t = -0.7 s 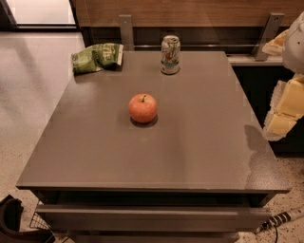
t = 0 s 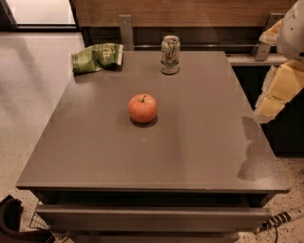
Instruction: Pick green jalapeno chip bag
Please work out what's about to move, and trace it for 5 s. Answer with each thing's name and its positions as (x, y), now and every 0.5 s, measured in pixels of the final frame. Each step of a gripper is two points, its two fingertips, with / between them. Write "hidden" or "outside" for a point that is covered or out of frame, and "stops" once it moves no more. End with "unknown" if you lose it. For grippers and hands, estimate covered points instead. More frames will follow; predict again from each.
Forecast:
robot gripper with tan fingers: (260, 119)/(261, 38) (221, 89)/(237, 25) (182, 58)/(212, 12) (150, 34)/(189, 2) (139, 34)/(174, 4) (126, 44)/(158, 15) (109, 57)/(140, 29) (93, 64)/(124, 36) (82, 66)/(113, 38) (75, 67)/(106, 39) (76, 67)/(105, 40)

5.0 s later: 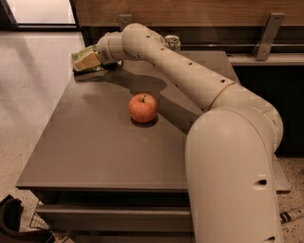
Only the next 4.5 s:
green jalapeno chip bag: (97, 58) (97, 58) (95, 58) (93, 57) (92, 57) (94, 55) (99, 49) (103, 44) (104, 36) (103, 29)
robot gripper with tan fingers: (76, 67)/(105, 40) (81, 66)/(104, 44) (85, 63)/(95, 46) (88, 58)/(86, 47) (89, 56)/(86, 47) (91, 54)/(89, 45) (97, 47)/(97, 39) (104, 41)/(106, 34) (108, 32)/(112, 26) (110, 26)/(114, 19)

